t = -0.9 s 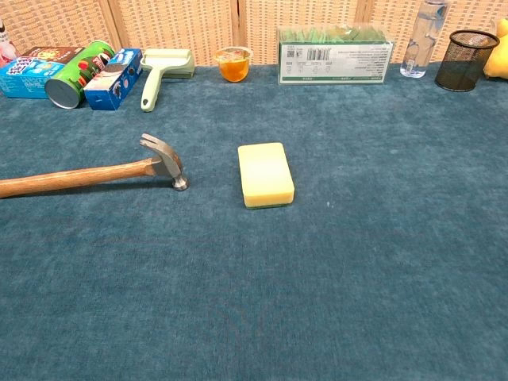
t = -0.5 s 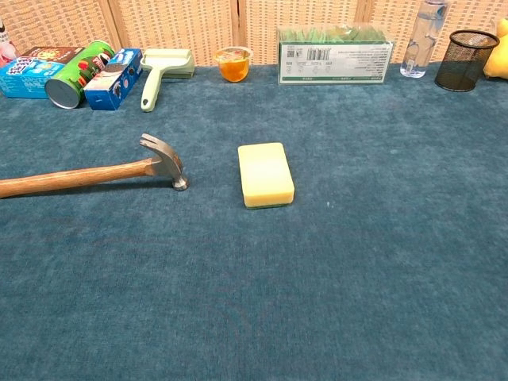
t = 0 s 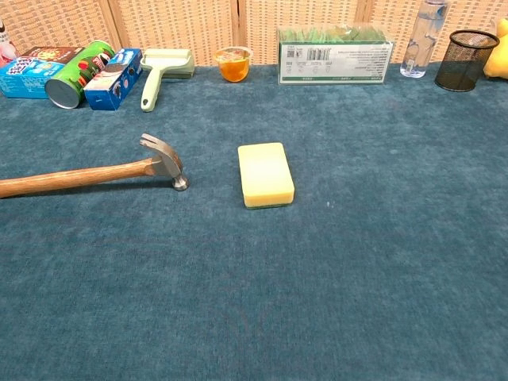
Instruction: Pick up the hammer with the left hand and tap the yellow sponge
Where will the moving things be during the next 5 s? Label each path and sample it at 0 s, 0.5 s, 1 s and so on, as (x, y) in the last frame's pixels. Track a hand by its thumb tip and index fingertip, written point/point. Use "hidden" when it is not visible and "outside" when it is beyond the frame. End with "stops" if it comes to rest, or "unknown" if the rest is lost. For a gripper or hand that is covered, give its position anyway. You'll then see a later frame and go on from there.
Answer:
claw hammer with wooden handle: (95, 174) (95, 174) (95, 174) (95, 174) (97, 175) (103, 163) (116, 123) (127, 107) (166, 116) (187, 139) (189, 130)
five-fingered robot hand: outside (0, 163)/(6, 113) (45, 180)/(76, 137) (102, 192)/(122, 157) (120, 187)/(129, 163) (140, 179)/(135, 157) (160, 140)/(152, 114) (184, 127)/(181, 96) (227, 139)/(225, 108) (239, 169)/(239, 141) (245, 161)/(243, 132)

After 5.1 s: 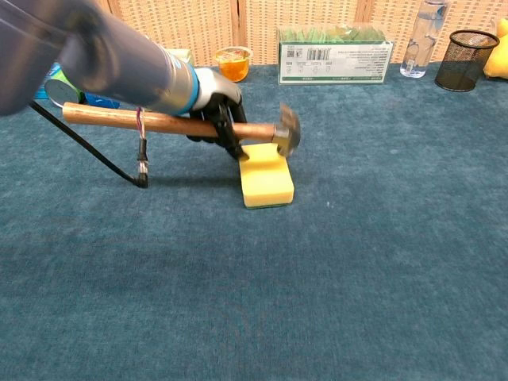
claw hammer with wooden handle: (188, 126) (167, 116) (162, 134) (171, 125) (151, 107) (105, 100) (93, 95) (102, 118) (121, 164) (123, 168) (123, 168)
five-fingered robot hand: (247, 158)/(244, 128) (231, 144)/(221, 110) (223, 165)/(217, 135) (231, 155)/(226, 125) (221, 128)/(211, 98) (175, 116)/(165, 90) (145, 113)/(138, 84) (133, 141)/(133, 107) (121, 156)/(148, 82) (69, 152)/(100, 71) outside

